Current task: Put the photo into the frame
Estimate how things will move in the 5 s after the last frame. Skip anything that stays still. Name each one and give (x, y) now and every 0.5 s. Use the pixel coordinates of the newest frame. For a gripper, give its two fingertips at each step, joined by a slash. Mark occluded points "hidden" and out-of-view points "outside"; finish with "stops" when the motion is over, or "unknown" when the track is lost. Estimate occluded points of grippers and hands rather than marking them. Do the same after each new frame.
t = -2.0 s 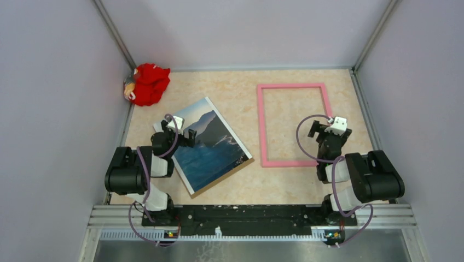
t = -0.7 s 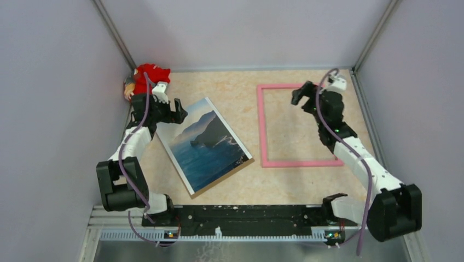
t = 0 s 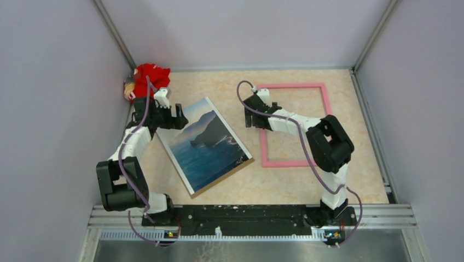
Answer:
pink wooden picture frame: (297, 124) (297, 124) (288, 123) (273, 116) (260, 111) (257, 108) (254, 109) (259, 107) (268, 107) (276, 108) (282, 108)
robot's left gripper: (171, 119)/(187, 121) (171, 119)/(187, 120) (171, 116)/(187, 117) (173, 118)/(189, 119) (174, 114)/(190, 116) (181, 111)/(196, 115) (212, 88)/(228, 97) (230, 82)/(246, 90) (247, 81)/(263, 90) (247, 83)/(263, 92) (238, 91)/(255, 100)
robot's right gripper: (253, 122)/(271, 121) (258, 126)/(267, 125) (257, 127)/(260, 126) (243, 105)/(246, 106) (242, 94)/(244, 95) (248, 88)/(249, 90) (258, 86)/(260, 93) (260, 87)/(267, 99) (266, 88)/(277, 96) (280, 92)/(291, 95) (291, 98)/(298, 100)

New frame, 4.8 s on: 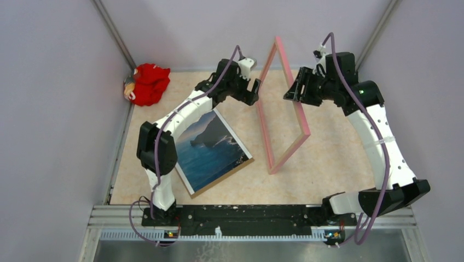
pink wooden picture frame: (281, 108) (283, 109) (275, 121) (272, 132) (274, 138) (276, 139) (276, 139) (279, 137) (287, 135) (291, 135) (291, 135)
coastal landscape photo: (202, 143) (202, 143) (192, 143) stops
brown backing board: (203, 145) (203, 145) (192, 145) stops
clear plastic sheet: (202, 143) (202, 143) (192, 143) stops
robot's left gripper: (241, 89)/(258, 98) (230, 89)/(247, 96) (222, 89)/(239, 96) (218, 94)/(235, 103) (215, 96)/(232, 105) (205, 92)/(221, 99) (177, 101)/(195, 107) (155, 107)/(173, 114) (131, 125)/(150, 131) (120, 139)/(139, 145) (126, 138)/(145, 142)
robot's right gripper: (286, 96)/(297, 99) (301, 101)/(306, 101) (305, 122)/(310, 122) (309, 145)/(313, 144) (310, 149)/(315, 148) (304, 134)/(322, 134) (236, 128)/(253, 125) (236, 132)/(244, 131) (252, 125)/(257, 125) (243, 120)/(259, 119) (220, 133)/(235, 132)

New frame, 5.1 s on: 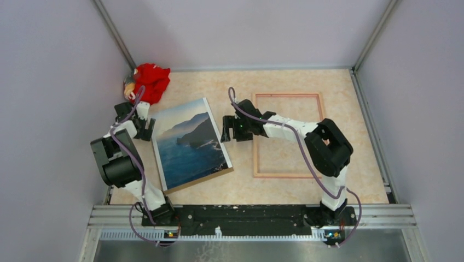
robot's left gripper: (129, 133)/(148, 137) (142, 118)/(160, 123) (143, 118)/(160, 123) (146, 129)/(164, 134) (149, 129)/(167, 133) (150, 128)/(168, 132) (150, 127)/(168, 132) (151, 128)/(168, 133) (152, 130)/(170, 134) (150, 131)/(167, 134) (141, 126)/(159, 130)
robot's right gripper: (221, 141)/(236, 140) (217, 158)/(230, 159) (228, 142)/(244, 143) (220, 132)/(234, 134) (217, 133)/(229, 135) (216, 133)/(228, 134) (209, 127)/(221, 127) (205, 127)/(214, 130) (210, 131)/(217, 135) (218, 122)/(230, 125) (222, 122)/(235, 125)

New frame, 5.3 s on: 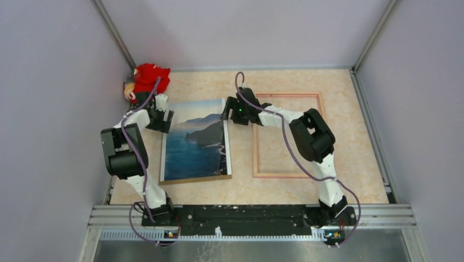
robot's left gripper: (150, 126)/(167, 131) (156, 124)/(173, 129) (137, 117)/(155, 121) (145, 122)/(163, 127) (146, 122)/(163, 126) (146, 122)/(164, 126) (146, 122)/(164, 127) (146, 122)/(164, 127) (135, 131)/(153, 134) (146, 138)/(163, 143) (147, 136)/(164, 141)
robot's right gripper: (221, 118)/(234, 122) (218, 113)/(230, 117) (216, 107)/(228, 111) (216, 105)/(228, 109) (215, 108)/(228, 108) (213, 110)/(227, 109) (211, 108)/(225, 107) (202, 106)/(217, 104) (222, 140)/(237, 140) (218, 155)/(233, 157) (218, 157)/(231, 160)

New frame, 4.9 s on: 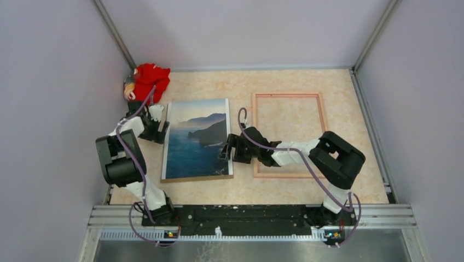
clear plastic sheet: (198, 138) (202, 136) (204, 135) (204, 135) (204, 135) (204, 135) (204, 135) (203, 135) (203, 134) (246, 127) (288, 120)
robot's left gripper: (147, 137)/(164, 142) (151, 130)/(168, 137) (152, 131)/(169, 137) (151, 115)/(168, 121) (156, 114)/(173, 119) (157, 113)/(174, 119) (158, 112)/(175, 118) (158, 112)/(175, 118) (158, 115)/(175, 120) (158, 110)/(175, 116) (228, 109)/(241, 120)
robot's right gripper: (218, 157)/(232, 159) (219, 158)/(233, 160) (231, 135)/(247, 137) (227, 119)/(241, 124) (229, 112)/(241, 119) (232, 108)/(239, 118) (232, 109)/(238, 118) (225, 105)/(230, 112) (221, 121)/(223, 122) (247, 92)/(247, 92) (335, 90)/(335, 90)

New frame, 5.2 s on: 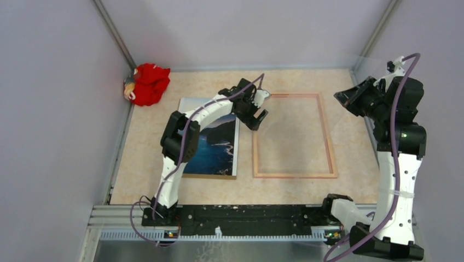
pink wooden picture frame: (291, 135) (288, 135) (282, 135) (276, 136) (271, 136) stops
coastal landscape photo: (205, 135) (205, 135) (203, 136) (200, 137) (197, 137) stops
brown backing board: (204, 138) (204, 138) (202, 138) (199, 139) (196, 139) stops
clear plastic sheet: (305, 117) (306, 119) (299, 120) (286, 119) (273, 118) (265, 123) (261, 133) (258, 137) stops
robot's left gripper: (244, 117)/(256, 129) (244, 122)/(257, 132) (230, 123)/(243, 132) (221, 123)/(235, 134) (195, 91)/(211, 99) (190, 111)/(206, 118) (195, 117)/(209, 123) (209, 131)/(222, 141) (207, 134)/(219, 143) stops
robot's right gripper: (338, 94)/(338, 94) (341, 97)/(341, 97) (329, 99)/(330, 99) (318, 101)/(319, 101) (288, 86)/(288, 86) (279, 87)/(279, 87) (278, 108)/(278, 108) (279, 122)/(285, 128) (281, 133)/(292, 144) (282, 148)/(297, 159) (275, 149)/(286, 160)

